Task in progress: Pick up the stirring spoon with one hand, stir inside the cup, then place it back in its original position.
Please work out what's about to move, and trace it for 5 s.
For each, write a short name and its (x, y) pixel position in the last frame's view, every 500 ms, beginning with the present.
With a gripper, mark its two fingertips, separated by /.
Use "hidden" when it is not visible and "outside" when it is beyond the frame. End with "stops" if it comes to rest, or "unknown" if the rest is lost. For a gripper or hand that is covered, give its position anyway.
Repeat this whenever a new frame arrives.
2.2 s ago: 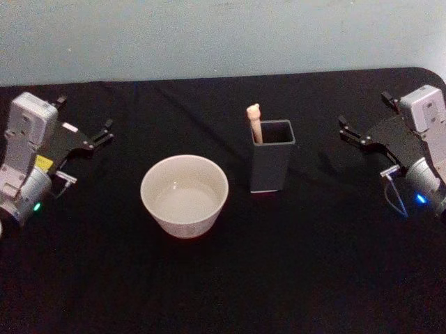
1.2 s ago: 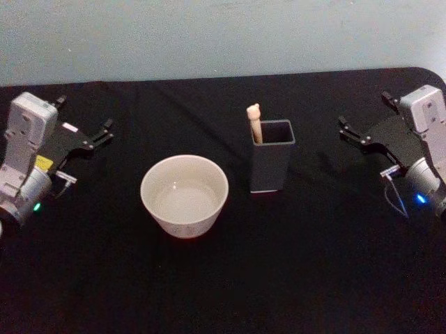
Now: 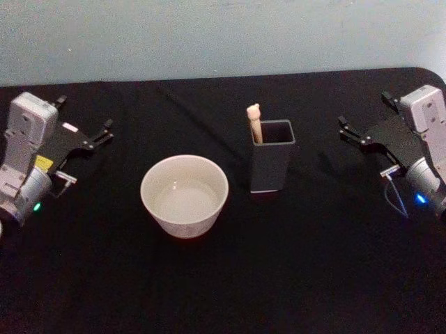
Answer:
robot's right gripper: (343, 117)/(384, 94) (343, 117)/(384, 94) (342, 117)/(383, 94) (334, 122)/(374, 99) (288, 132)/(323, 104) (252, 141)/(283, 113) (240, 129)/(270, 101) (234, 124)/(264, 96) (232, 127)/(262, 100) (232, 128)/(261, 101) (235, 124)/(258, 103)

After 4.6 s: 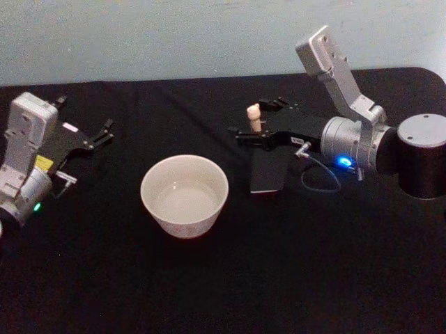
metal spoon with beige handle: (259, 143) (259, 143) (259, 143) (260, 137) (262, 107) (260, 86) (253, 70) (219, 84) (193, 114) (186, 139) (182, 157)
robot's right gripper: (232, 128)/(261, 101) (236, 123)/(256, 104) (244, 117)/(251, 111) (245, 114)/(250, 109) (250, 75)/(256, 70) (249, 47)/(255, 42) (244, 29)/(250, 24) (203, 50)/(209, 44) (175, 85)/(181, 78) (177, 110)/(182, 104) (167, 132)/(172, 125)

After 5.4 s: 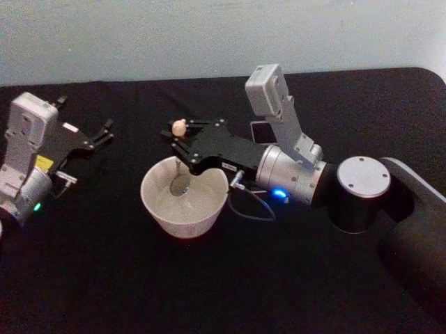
metal spoon with beige handle: (179, 158) (183, 159) (184, 167) (184, 174) (185, 175) (186, 165) (187, 154) (191, 167) (192, 179) (178, 178) (178, 161)
robot's right gripper: (165, 130)/(170, 124) (169, 133)/(175, 126) (182, 134)/(187, 128) (180, 144)/(185, 138) (163, 152)/(168, 145) (158, 134)/(163, 127) (174, 126)/(179, 120) (185, 137)/(191, 131) (178, 152)/(183, 146) (162, 151)/(166, 144) (161, 133)/(166, 126)

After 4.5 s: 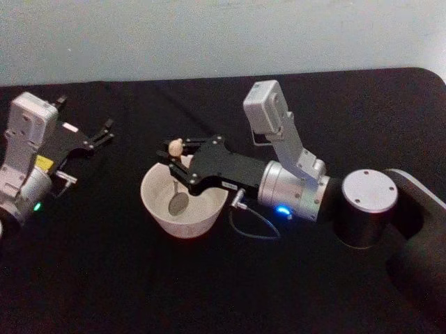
metal spoon with beige handle: (177, 177) (178, 160) (180, 165) (182, 174) (184, 183) (181, 173) (179, 162) (185, 161) (190, 140) (198, 110) (235, 85)
robot's right gripper: (161, 151)/(166, 144) (162, 132)/(167, 125) (177, 132)/(182, 126) (183, 146)/(188, 139) (170, 158)/(174, 151) (157, 146)/(162, 139) (164, 135)/(169, 128) (171, 134)/(176, 128) (176, 113)/(182, 106) (184, 79)/(190, 72) (226, 50)/(233, 43)

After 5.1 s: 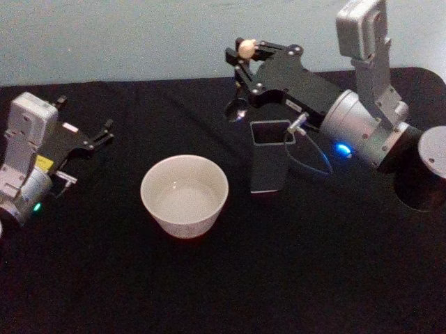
metal spoon with beige handle: (240, 81) (263, 81) (270, 94) (271, 113) (272, 131) (270, 143) (269, 147) (264, 147) (259, 143) stops
robot's right gripper: (231, 48)/(238, 42) (255, 47)/(262, 41) (261, 62)/(268, 56) (263, 81)/(270, 76) (266, 102)/(273, 98) (264, 114)/(270, 110) (261, 119)/(268, 115) (255, 121)/(272, 111) (247, 126)/(281, 105) (243, 118)/(281, 94) (280, 61)/(326, 39)

